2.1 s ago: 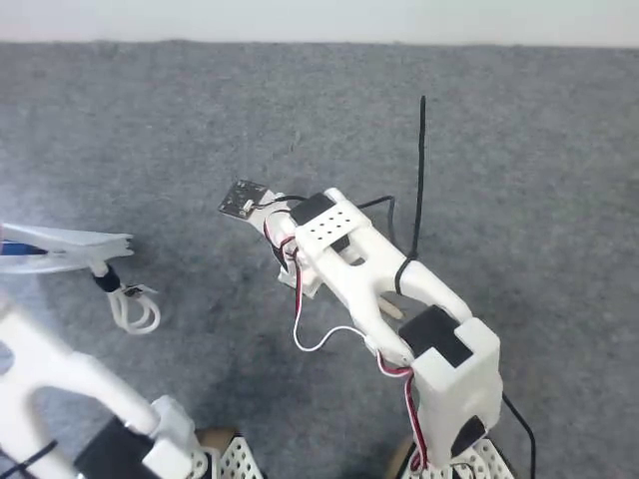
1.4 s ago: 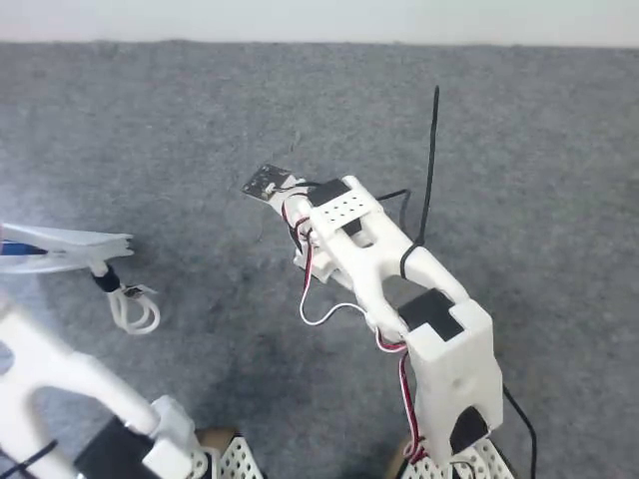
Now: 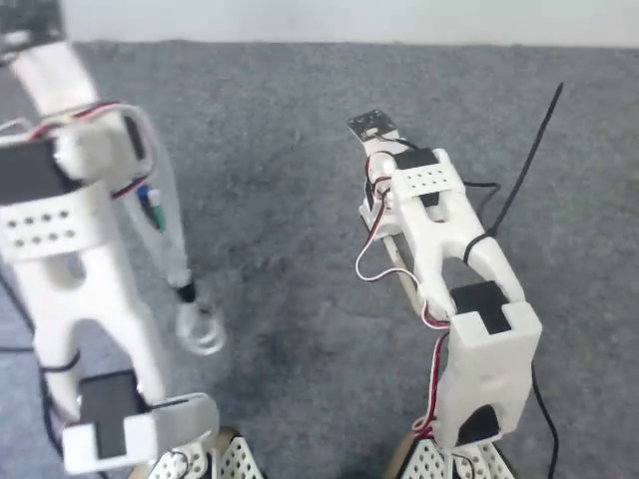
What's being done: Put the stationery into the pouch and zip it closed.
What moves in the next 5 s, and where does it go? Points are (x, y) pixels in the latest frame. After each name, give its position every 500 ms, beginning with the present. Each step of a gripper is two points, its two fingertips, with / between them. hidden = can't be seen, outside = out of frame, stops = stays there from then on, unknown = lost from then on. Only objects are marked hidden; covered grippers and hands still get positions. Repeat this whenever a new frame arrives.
translucent mesh zipper pouch: (152, 200) (233, 184) (238, 175) (226, 171) (218, 171) stops
wooden pencil: (392, 249) (392, 249) (394, 247) (394, 242) (390, 238) (362, 231) (309, 210) (267, 186) (238, 179) (215, 175) (203, 184)
green and white glue stick: (158, 214) (237, 196) hidden hidden hidden hidden hidden hidden hidden hidden hidden
blue pen: (142, 192) (246, 163) hidden hidden (190, 156) (190, 156) (190, 156) (190, 156) (190, 156) hidden hidden
left gripper: (122, 160)/(132, 157) (220, 140)/(230, 140) (213, 136)/(222, 134) (188, 137)/(197, 133) (170, 138)/(179, 134) stops
right gripper: (373, 219)/(384, 213) (373, 219)/(384, 213) (375, 215)/(386, 209) (375, 211)/(386, 205) (368, 205)/(381, 199) (335, 207)/(353, 196) (280, 196)/(301, 180) (241, 173)/(263, 155) (216, 171)/(240, 151) (186, 169)/(212, 149) (178, 185)/(197, 165)

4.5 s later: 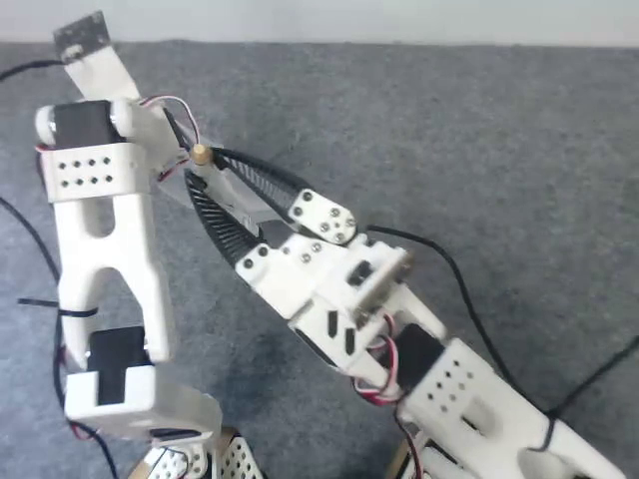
wooden pencil: (215, 175) (203, 184) (200, 195) (205, 195) (203, 184) (200, 182) stops
left gripper: (170, 138)/(179, 134) (170, 138)/(179, 134) (170, 138)/(179, 134) (170, 138)/(179, 134) (167, 138)/(176, 134) (161, 138)/(170, 134) (154, 138)/(163, 134) stops
right gripper: (186, 169)/(212, 149) (178, 185)/(197, 165) (179, 202)/(192, 181) (192, 210)/(213, 178) (205, 217)/(241, 169) (214, 239)/(249, 192) (223, 262)/(257, 215) (222, 270)/(252, 226) (218, 258)/(251, 219) (215, 253)/(234, 229) (219, 247)/(238, 225)

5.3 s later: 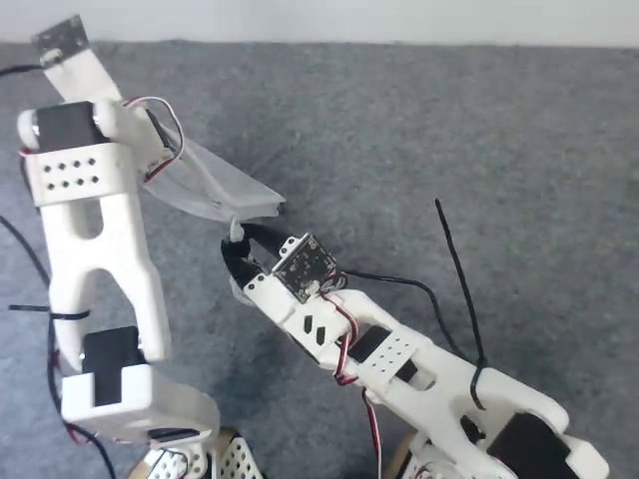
translucent mesh zipper pouch: (206, 175) (207, 176) (229, 178) (260, 180) (301, 198) (337, 242) (341, 241) (357, 235) (377, 220) (401, 201) (409, 200)
wooden pencil: (196, 181) (198, 182) (223, 182) (262, 186) (310, 200) (339, 232) (344, 226) (353, 223) (376, 214) (404, 201) (409, 201)
left gripper: (153, 138)/(162, 134) (154, 138)/(163, 134) (194, 136)/(203, 134) (254, 140)/(266, 143) (300, 146)/(328, 160) (290, 125)/(342, 150) (222, 132)/(279, 153) (209, 152)/(265, 172) (230, 174)/(284, 197) (267, 200)/(316, 229) (316, 237)/(358, 281)
right gripper: (222, 242)/(241, 224) (235, 249)/(250, 230) (245, 273)/(258, 252) (242, 297)/(253, 275) (242, 307)/(255, 285) (242, 312)/(257, 289) (251, 314)/(263, 291) (289, 302)/(302, 281) (331, 278)/(348, 259) (375, 248)/(397, 232) (389, 246)/(412, 232)

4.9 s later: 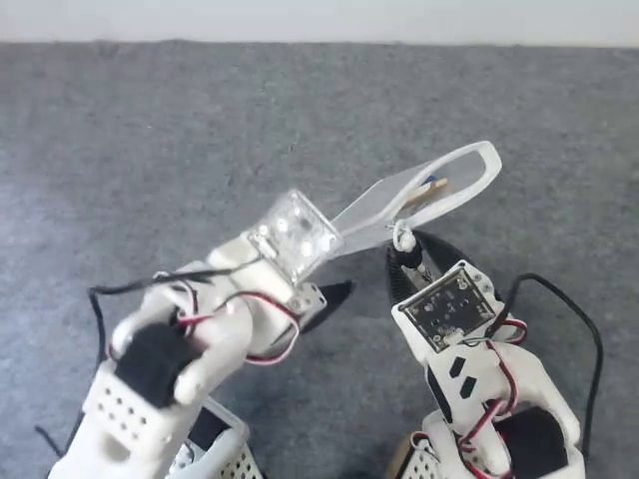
translucent mesh zipper pouch: (409, 200) (409, 200) (416, 204) (419, 208) (416, 205) (413, 203) stops
left gripper: (312, 239)/(353, 284) (332, 228)/(374, 267) (360, 226)/(394, 272) (382, 227)/(405, 266) (387, 230)/(401, 253) (387, 233)/(397, 249) (390, 236)/(397, 250) (390, 236)/(397, 251) stops
right gripper: (389, 246)/(412, 232) (389, 246)/(412, 232) (392, 251)/(416, 234) (389, 257)/(412, 239) (384, 254)/(407, 236) (398, 234)/(421, 219) (423, 207)/(446, 198) (431, 203)/(453, 194) (456, 189)/(478, 180) (473, 170)/(494, 162) (489, 158)/(509, 151)

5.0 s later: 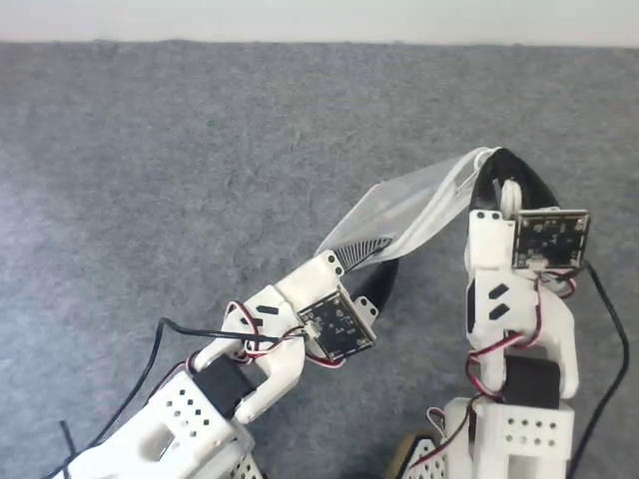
translucent mesh zipper pouch: (410, 205) (411, 207) (419, 211) (451, 230) (459, 247) (460, 250) stops
wooden pencil: (411, 205) (410, 206) (413, 209) (430, 223) (431, 241) (436, 246) (440, 250) stops
green and white glue stick: hidden hidden hidden (396, 229) (401, 235) (403, 239) stops
blue pen: hidden hidden hidden (418, 223) (423, 236) (425, 241) (426, 246) stops
pastel pen: hidden hidden hidden (442, 264) (451, 281) (452, 285) stops
left gripper: (393, 238)/(399, 255) (393, 239)/(399, 256) (391, 241)/(396, 256) (380, 250)/(384, 254) (375, 247)/(379, 250) (350, 227)/(355, 231) (326, 208)/(330, 211) (274, 196)/(279, 197) (275, 196)/(280, 198) (243, 187)/(248, 188) (229, 202)/(234, 203)
right gripper: (489, 158)/(509, 151) (511, 152)/(533, 144) (531, 149)/(555, 141) (564, 157)/(591, 153) (558, 160)/(589, 175) (529, 157)/(550, 166) (500, 154)/(510, 157) (476, 163)/(485, 164) (462, 175)/(470, 175) (447, 184)/(456, 184) (430, 211)/(446, 207)

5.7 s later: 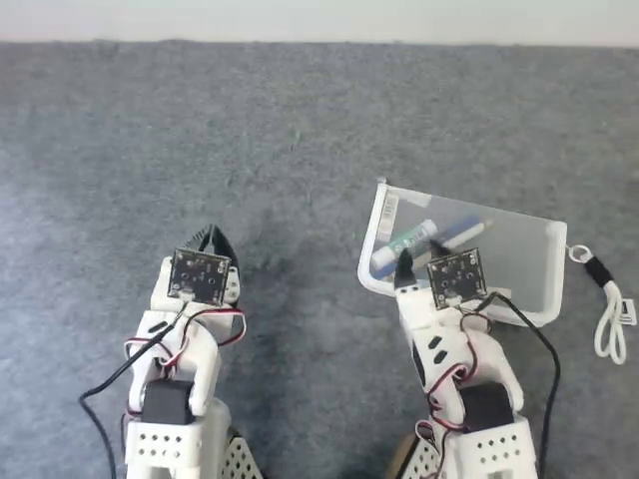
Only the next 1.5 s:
left gripper: (210, 225)/(215, 225) (212, 246)/(217, 247) (214, 268)/(220, 269) (217, 290)/(223, 291)
right gripper: (405, 249)/(432, 239) (419, 265)/(443, 258) (433, 282)/(454, 277) (446, 299)/(464, 296)

